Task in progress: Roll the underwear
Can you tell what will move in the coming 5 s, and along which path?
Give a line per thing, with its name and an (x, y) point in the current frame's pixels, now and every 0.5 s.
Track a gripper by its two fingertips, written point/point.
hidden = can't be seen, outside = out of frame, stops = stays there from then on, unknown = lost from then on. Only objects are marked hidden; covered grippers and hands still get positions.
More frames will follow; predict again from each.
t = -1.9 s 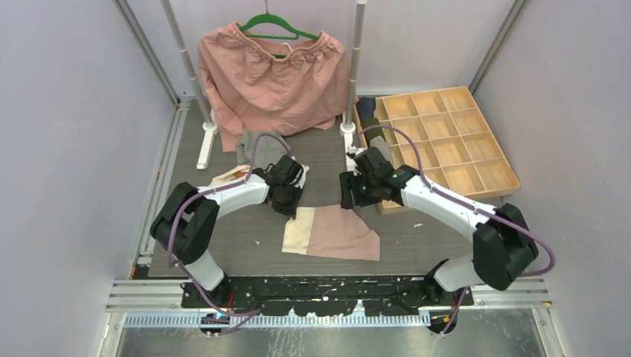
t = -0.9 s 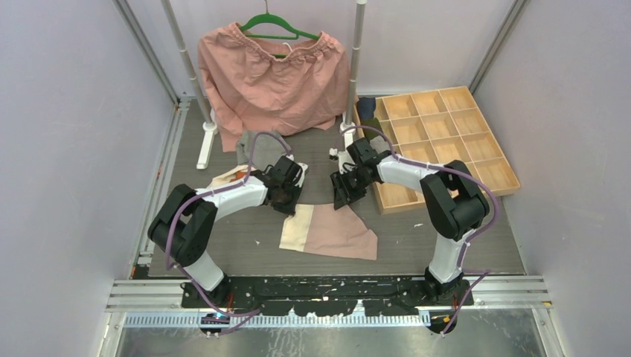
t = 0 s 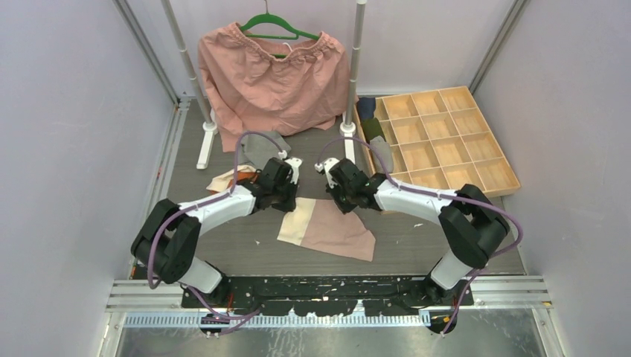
pink underwear with cream waistband: (325, 228) (326, 230) (326, 235) (326, 242) stops
robot's left gripper: (294, 206)/(295, 206) (292, 207)/(292, 207) (293, 208)/(294, 208) (290, 222)/(291, 222) (290, 224)/(291, 224) (286, 225)/(289, 226) (280, 228)/(285, 229) (271, 220)/(280, 220) (288, 226)/(291, 225) (313, 202)/(313, 202) (314, 218)/(314, 218)
robot's right gripper: (339, 206)/(339, 206) (343, 206)/(344, 205) (342, 228)/(342, 227) (341, 238)/(341, 238) (339, 250)/(340, 248) (346, 256)/(346, 251) (342, 254)/(343, 245) (335, 234)/(339, 228) (346, 223)/(348, 223) (345, 249)/(345, 249) (343, 267)/(344, 267)

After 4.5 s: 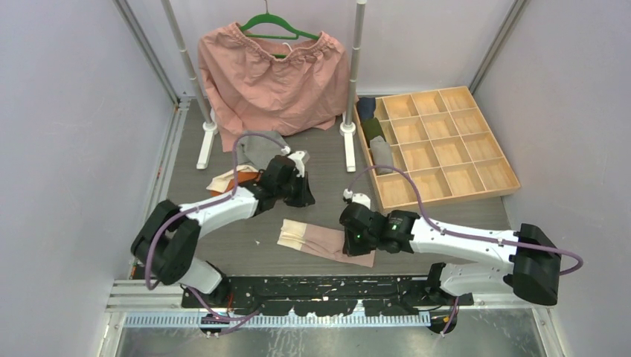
pink underwear with cream waistband: (325, 243) (323, 243) (321, 238) (319, 230) (318, 227) (318, 227) (318, 226) (317, 219) stops
robot's left gripper: (314, 201)/(314, 202) (314, 218)/(314, 218) (307, 222)/(308, 222) (305, 235)/(306, 235) (291, 233)/(292, 233) (311, 224)/(312, 224) (317, 216)/(318, 217) (313, 206)/(314, 206) (311, 201)/(317, 202) (299, 242)/(309, 242) (303, 241)/(310, 240)
robot's right gripper: (345, 251)/(345, 251) (344, 267)/(344, 267) (351, 257)/(351, 257) (340, 223)/(341, 223) (345, 197)/(348, 197) (352, 219)/(363, 218) (352, 221)/(367, 219) (345, 204)/(360, 200) (337, 200)/(349, 186) (348, 241)/(345, 221) (348, 242)/(344, 223)

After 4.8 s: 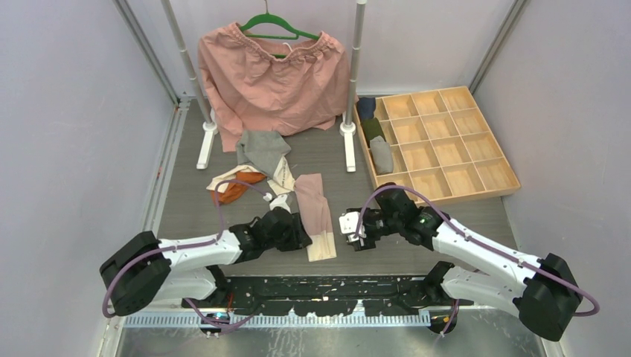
robot's left gripper: (301, 242)/(311, 240) (309, 240)/(310, 239) (296, 236)/(297, 236) (297, 238)/(305, 239) (297, 234)/(303, 235) (307, 245)/(313, 247) (304, 245)/(310, 247) (307, 248)/(309, 249) (313, 243)/(313, 243) (308, 238)/(312, 239) (310, 232)/(310, 232)
robot's right gripper: (347, 243)/(343, 223) (347, 244)/(342, 225) (341, 255)/(331, 237) (332, 252)/(322, 233) (332, 252)/(322, 234) (333, 253)/(323, 235) stops

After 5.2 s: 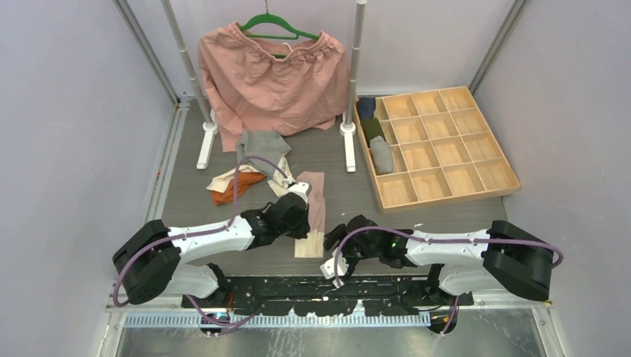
pink underwear with cream waistband: (310, 214) (310, 214) (310, 214) (310, 213) (311, 212) (315, 211) (317, 216) (319, 222) (321, 226) (321, 223) (320, 220)
robot's left gripper: (309, 228)/(309, 228) (311, 235)/(311, 235) (310, 237)/(311, 237) (314, 236)/(315, 236) (314, 236)/(315, 236) (317, 235)/(318, 235) (306, 224)/(308, 224) (309, 232)/(310, 232) (310, 234)/(311, 235) (314, 231)/(315, 231) (314, 240)/(314, 240)
robot's right gripper: (334, 256)/(324, 237) (328, 256)/(316, 239) (326, 257)/(313, 240) (322, 253)/(310, 241) (320, 249)/(311, 240) (313, 248)/(312, 247) (314, 252)/(314, 252) (318, 259)/(318, 259) (322, 262)/(322, 261) (321, 256)/(321, 255) (322, 251)/(322, 251)

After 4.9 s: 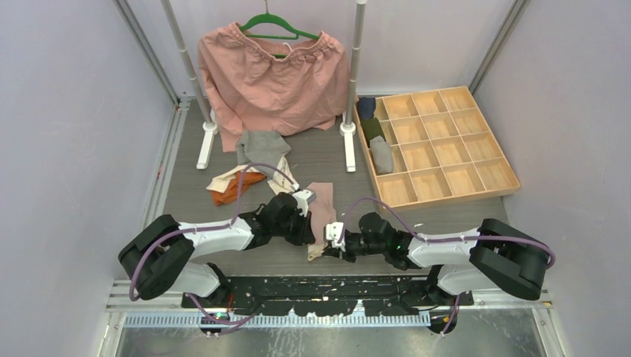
robot's right gripper: (322, 252)/(322, 251) (322, 247)/(322, 246) (324, 244)/(324, 243) (325, 244)/(325, 243) (322, 238)/(322, 237) (322, 236)/(322, 235) (321, 235)/(321, 235) (321, 235)/(321, 235) (321, 236)/(321, 235) (321, 237)/(322, 232) (327, 226)/(330, 220)

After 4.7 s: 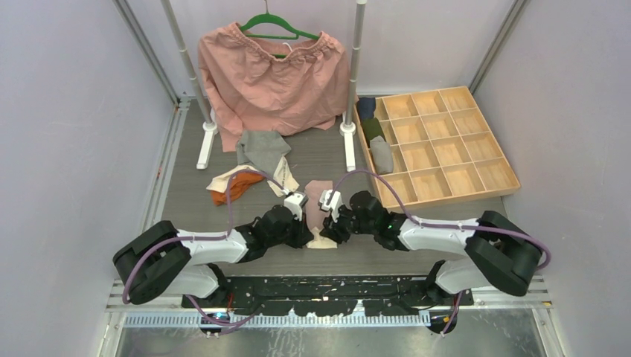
robot's right gripper: (320, 233)/(323, 225) (330, 229)/(330, 229) (323, 246)/(323, 245) (328, 230)/(328, 229) (331, 230)/(332, 230) (332, 230)/(332, 230) (332, 230)/(332, 230) (332, 230)/(332, 230) (330, 228)/(334, 224) (330, 242)/(333, 229) (325, 254)/(323, 239)

